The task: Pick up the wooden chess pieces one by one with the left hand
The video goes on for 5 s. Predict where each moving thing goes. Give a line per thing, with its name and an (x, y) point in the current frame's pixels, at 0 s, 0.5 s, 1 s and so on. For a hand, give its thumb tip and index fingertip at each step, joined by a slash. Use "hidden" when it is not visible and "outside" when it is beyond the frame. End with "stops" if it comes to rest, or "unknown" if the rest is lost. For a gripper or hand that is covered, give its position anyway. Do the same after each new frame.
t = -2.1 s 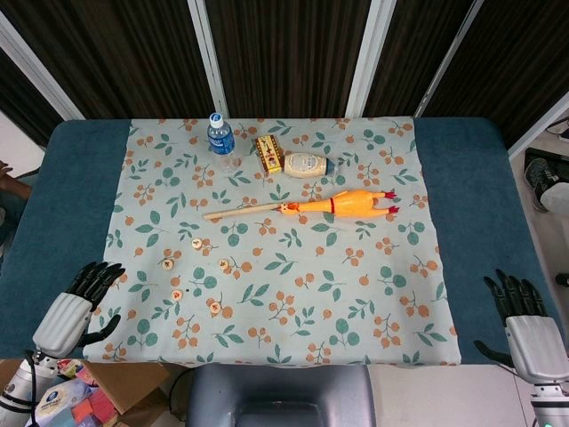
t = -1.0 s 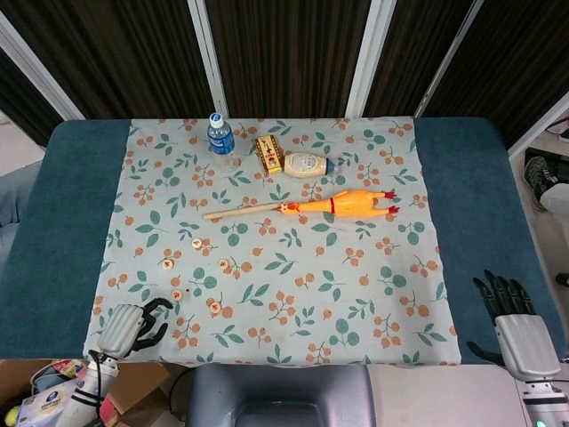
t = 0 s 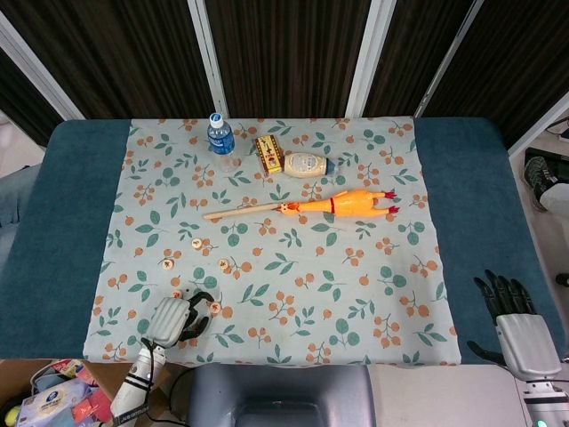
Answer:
round wooden chess piece with red character: (215, 308) (215, 308) (214, 310) (208, 306) (188, 294) (173, 294) stops
left robot hand: (207, 318)/(213, 301) (213, 317)/(219, 301) (215, 316)/(219, 304) (210, 312)/(213, 301) (190, 300)/(193, 288) (174, 300)/(177, 287) (176, 300)/(179, 289) (178, 302)/(180, 290) (176, 299)/(180, 286) (174, 294)/(178, 277) (165, 274)/(168, 258)

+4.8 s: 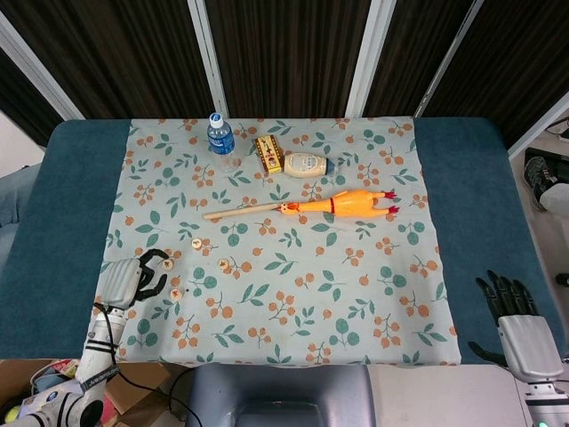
round wooden chess piece with black character: (167, 264) (167, 264) (167, 264) (168, 265) (167, 262) (172, 281) (176, 289) stops
left robot hand: (165, 275)/(168, 258) (165, 273)/(168, 257) (166, 272)/(169, 259) (168, 271)/(170, 260) (167, 268)/(169, 256) (171, 288)/(175, 275) (175, 296)/(177, 284) stops

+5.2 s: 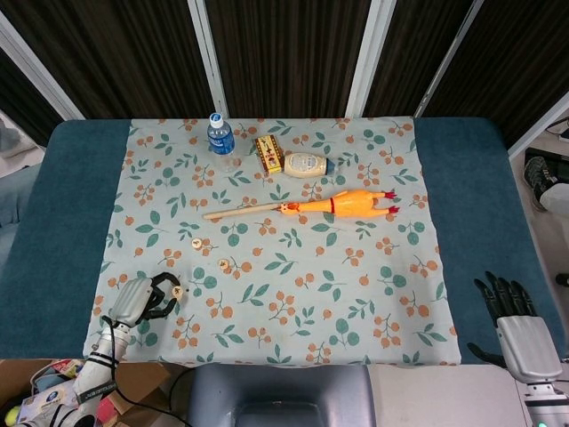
left robot hand: (175, 299)/(179, 286) (184, 301)/(188, 284) (178, 301)/(183, 287) (176, 300)/(182, 283) (179, 301)/(184, 283) (179, 300)/(183, 281) (185, 295)/(190, 276) (204, 273)/(208, 257) (219, 271)/(223, 256) (223, 272)/(226, 260) (223, 273)/(226, 261)

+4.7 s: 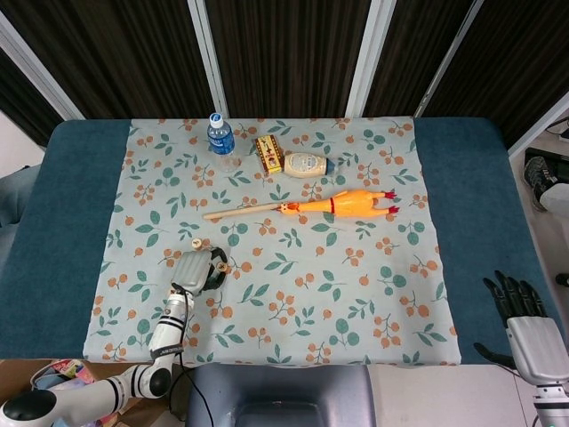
round wooden chess piece with black character: (221, 267) (222, 267) (180, 278) (165, 289) (171, 292) stops
left robot hand: (223, 273)/(226, 262) (223, 272)/(226, 261) (181, 286)/(184, 273) (165, 295)/(169, 283) (171, 298)/(174, 285) (173, 299)/(176, 286) (173, 299)/(177, 284) (172, 275)/(176, 259) (179, 252)/(182, 237) (191, 251)/(194, 236) (195, 251)/(197, 238)

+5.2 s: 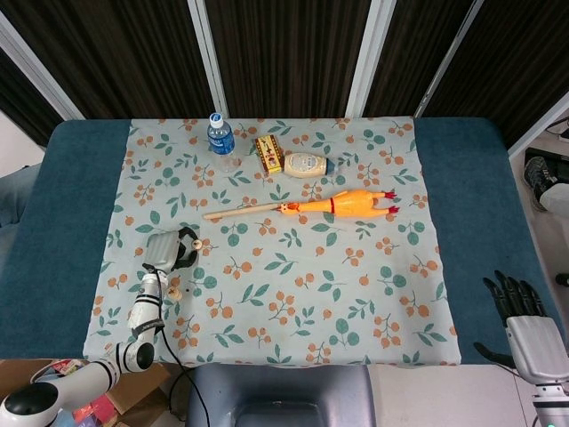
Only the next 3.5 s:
round wooden chess piece with black character: (197, 245) (198, 245) (199, 247) (185, 275) (174, 286) (169, 289) stops
left robot hand: (196, 251)/(197, 238) (197, 252)/(198, 240) (197, 253)/(199, 241) (184, 281)/(187, 268) (172, 293)/(175, 280) (167, 296)/(170, 283) stops

